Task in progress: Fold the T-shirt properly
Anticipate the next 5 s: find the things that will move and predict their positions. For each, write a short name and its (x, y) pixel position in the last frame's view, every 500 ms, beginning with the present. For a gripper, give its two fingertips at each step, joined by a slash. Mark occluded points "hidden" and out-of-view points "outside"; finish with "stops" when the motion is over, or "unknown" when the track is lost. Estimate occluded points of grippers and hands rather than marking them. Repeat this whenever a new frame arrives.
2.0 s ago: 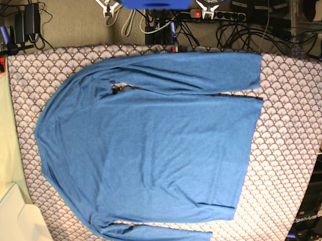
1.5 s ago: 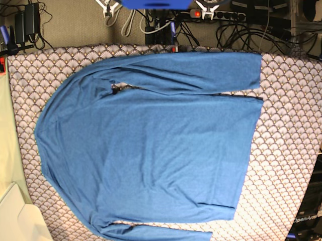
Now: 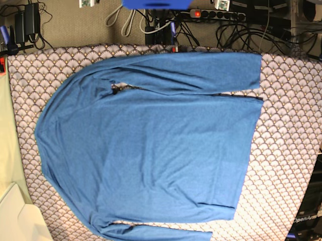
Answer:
robot's left gripper: (211, 3)/(211, 3) (231, 26)/(229, 25) (265, 50)/(251, 51) (268, 62)/(254, 64) (267, 60)/(254, 63) (266, 61)/(253, 63) (266, 58)/(253, 61) (253, 61)/(252, 61) stops
robot's right gripper: (98, 3)/(97, 3) (88, 22)/(87, 22) (89, 40)/(80, 41) (89, 56)/(79, 57) (89, 58)/(79, 59) (89, 58)/(79, 59) (89, 57)/(79, 58) (89, 57)/(79, 58) (100, 68)/(91, 70) (98, 73)/(85, 76) (99, 67)/(86, 70)

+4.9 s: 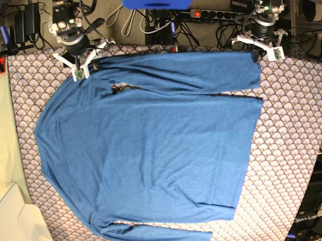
blue long-sleeved T-shirt: (150, 142) (150, 143) (150, 144) (149, 147) (148, 150) (147, 154) stops
robot's left gripper: (253, 61)/(252, 61) (253, 61)/(252, 61) (255, 70)/(254, 70) (265, 91)/(264, 91) (263, 111)/(262, 111) (263, 118)/(263, 119) (271, 111)/(271, 111) stops
robot's right gripper: (98, 67)/(86, 70) (93, 68)/(92, 68) (91, 74)/(90, 74) (90, 87)/(89, 87) (84, 116)/(83, 117) (86, 127)/(85, 128) (86, 133)/(85, 134) (97, 133)/(96, 134) (101, 114)/(100, 114) (96, 113)/(95, 114) (98, 114)/(91, 117)

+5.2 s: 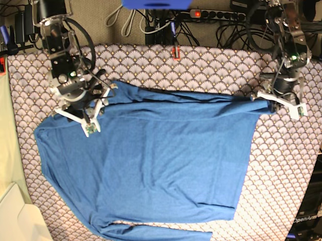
robot's left gripper: (271, 111)/(270, 111) (271, 111)/(270, 111) (271, 113)/(270, 114) (269, 113)/(268, 113) (269, 113)/(268, 113) (269, 114)/(268, 115) (269, 115)/(268, 115) (270, 113)/(256, 118) (270, 104)/(256, 108) (264, 94)/(252, 98) (264, 99)/(252, 104)
robot's right gripper: (101, 112)/(88, 117) (107, 104)/(94, 111) (112, 105)/(100, 113) (103, 111)/(102, 111) (104, 117)/(103, 118) (101, 131)/(100, 132) (99, 129)/(98, 129) (102, 126)/(96, 130) (103, 123)/(96, 127) stops

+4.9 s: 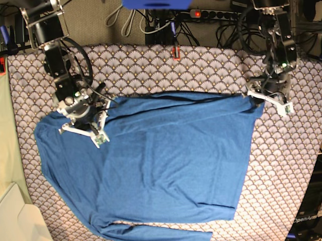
robot's left gripper: (265, 101)/(252, 106) (260, 101)/(254, 103) (262, 118)/(261, 118) (256, 127)/(256, 127) (255, 126)/(243, 130) (259, 112)/(238, 119) (258, 105)/(237, 112) (258, 103)/(238, 111) (258, 103)/(237, 110) (247, 106)/(246, 106) (247, 106)/(247, 106)
robot's right gripper: (103, 123)/(96, 127) (102, 123)/(95, 128) (102, 124)/(95, 128) (102, 124)/(95, 128) (102, 123)/(95, 127) (102, 123)/(95, 127) (102, 123)/(95, 127) (100, 123)/(93, 128) (101, 117)/(84, 125) (102, 106)/(84, 113) (110, 104)/(92, 110)

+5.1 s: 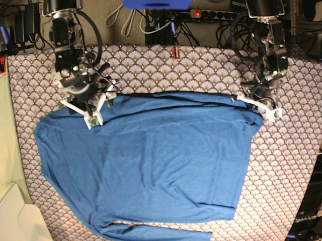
blue long-sleeved T-shirt: (147, 157) (147, 157) (147, 157) (148, 156) (148, 155) (152, 149) (155, 143) (158, 137) (160, 133) (160, 135) (157, 146)
robot's left gripper: (247, 106)/(247, 106) (250, 106)/(249, 106) (250, 108)/(250, 108) (255, 110)/(254, 110) (256, 103)/(255, 104) (268, 95)/(267, 95) (268, 82)/(267, 82) (267, 68)/(266, 68) (273, 63)/(272, 63) (273, 75)/(273, 75) (280, 103)/(279, 103)
robot's right gripper: (110, 104)/(92, 110) (111, 99)/(94, 105) (111, 101)/(97, 106) (106, 101)/(105, 102) (106, 91)/(105, 92) (107, 78)/(106, 79) (110, 57)/(109, 58) (111, 49)/(110, 50) (111, 51)/(110, 51) (110, 71)/(109, 71) (106, 103)/(105, 104)

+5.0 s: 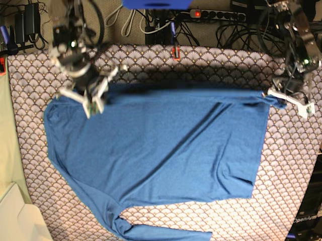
blue long-sleeved T-shirt: (157, 146) (156, 150) (155, 153) (154, 154) stops
robot's left gripper: (280, 103)/(279, 103) (277, 120)/(277, 121) (270, 130)/(270, 130) (269, 139)/(268, 139) (268, 141)/(268, 142) (268, 141)/(267, 141) (270, 140)/(266, 142) (285, 134)/(261, 145) (280, 116)/(255, 127) (272, 113)/(248, 124) (272, 113)/(249, 124)
robot's right gripper: (106, 103)/(105, 104) (108, 118)/(107, 119) (105, 131)/(104, 131) (104, 138)/(103, 138) (104, 138)/(103, 139) (103, 145)/(102, 146) (110, 140)/(104, 143) (106, 141)/(91, 147) (80, 126)/(65, 129) (71, 110)/(57, 114) (60, 114)/(45, 117)

